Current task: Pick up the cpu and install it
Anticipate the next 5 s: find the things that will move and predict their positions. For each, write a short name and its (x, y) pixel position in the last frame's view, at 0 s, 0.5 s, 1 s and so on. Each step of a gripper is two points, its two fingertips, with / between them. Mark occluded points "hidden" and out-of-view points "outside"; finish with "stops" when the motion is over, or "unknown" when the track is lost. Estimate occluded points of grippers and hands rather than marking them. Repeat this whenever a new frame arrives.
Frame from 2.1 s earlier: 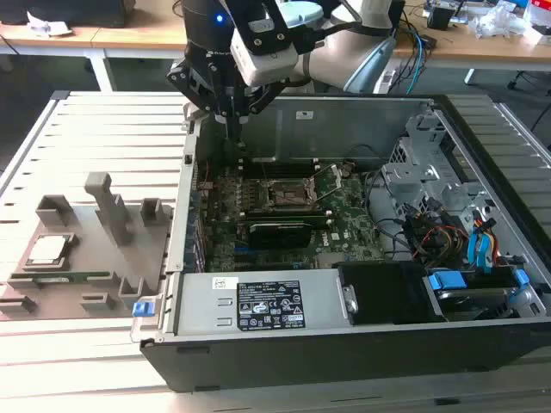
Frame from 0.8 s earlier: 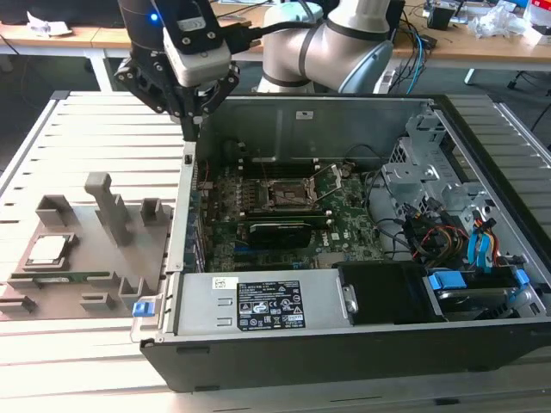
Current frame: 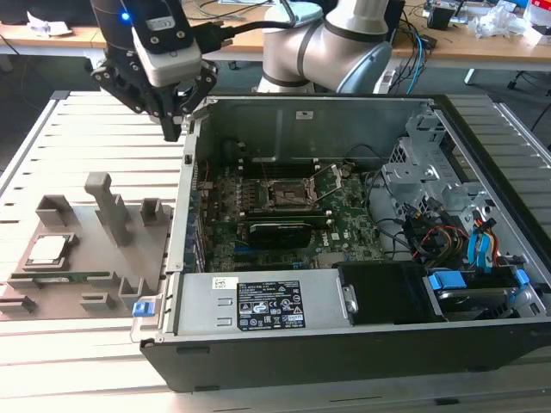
gripper: (174, 144)/(173, 144) (162, 144)/(162, 144) (150, 144)/(149, 144) (130, 144)/(130, 144) (117, 144)/(116, 144) (102, 144)/(101, 144) (85, 144)/(85, 144) (73, 144)/(72, 144) (56, 144)/(55, 144) (36, 144)/(36, 144) (24, 144)/(23, 144)

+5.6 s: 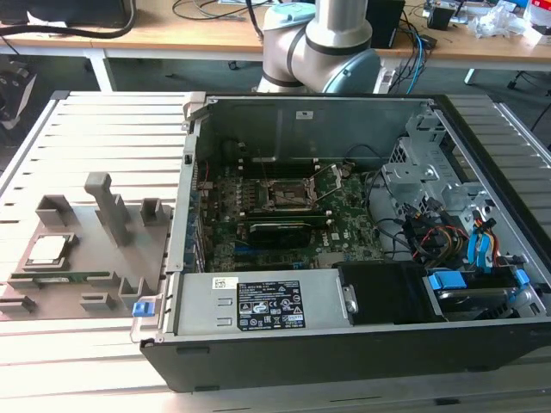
gripper: (15, 148)/(15, 148) (13, 152)/(13, 152) outside outside outside outside outside outside (2, 166)/outside (4, 168)/outside (7, 171)/outside

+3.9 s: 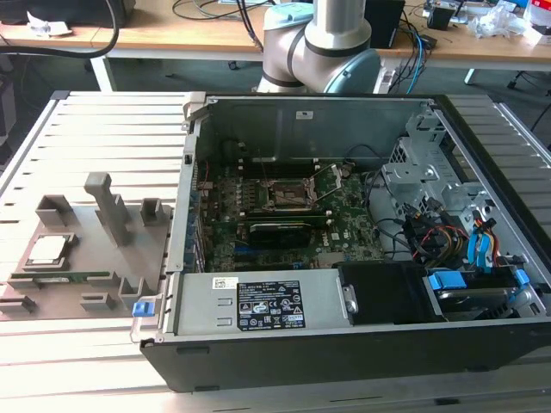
gripper: (2, 166)/outside (4, 167)/outside (6, 170)/outside (8, 173)/outside (10, 176)/outside (12, 178)/outside (13, 180)/outside (14, 181)/outside (16, 183)/outside (18, 186)/outside (19, 188)/outside

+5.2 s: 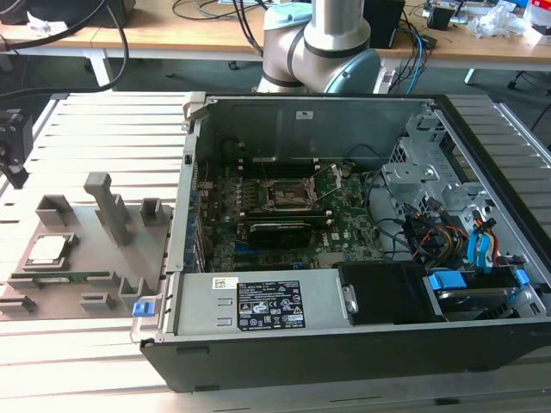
gripper: (20, 189)/outside (21, 190)/outside (23, 192)/outside (24, 195)/outside (26, 197)/outside (28, 199)/outside (31, 203)/outside (32, 205)/(1, 205) (33, 209)/(2, 209) (33, 212)/(2, 212) (34, 218)/(4, 218)

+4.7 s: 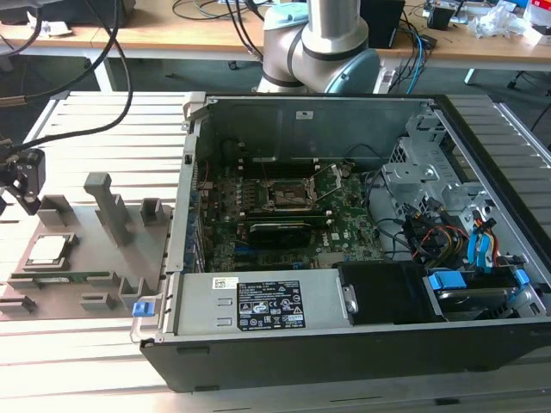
gripper: (33, 214)/(2, 214) (35, 220)/(5, 220) (36, 224)/(6, 224) (38, 229)/(9, 229) (41, 232)/(12, 233) (44, 237)/(15, 237) (45, 237)/(17, 238) (50, 237)/(22, 238) (55, 236)/(17, 238) (58, 235)/(13, 237) (59, 239)/(14, 241)

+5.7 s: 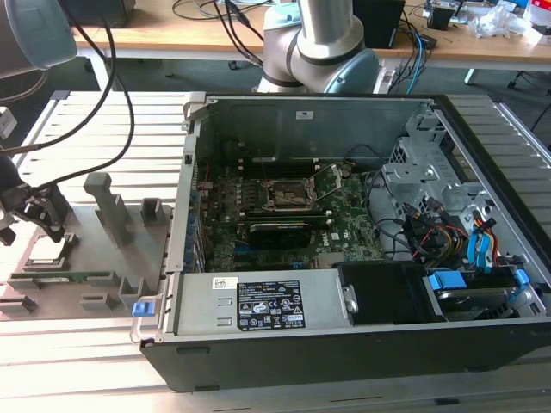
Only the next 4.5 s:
gripper: (58, 241)/(13, 243) (59, 245)/(15, 247) (60, 247)/(17, 250) (65, 252)/(22, 254) (70, 254)/(28, 257) (70, 255)/(27, 257) (71, 253)/(28, 255) (70, 253)/(29, 256) (66, 255)/(36, 256) (66, 255)/(36, 256)

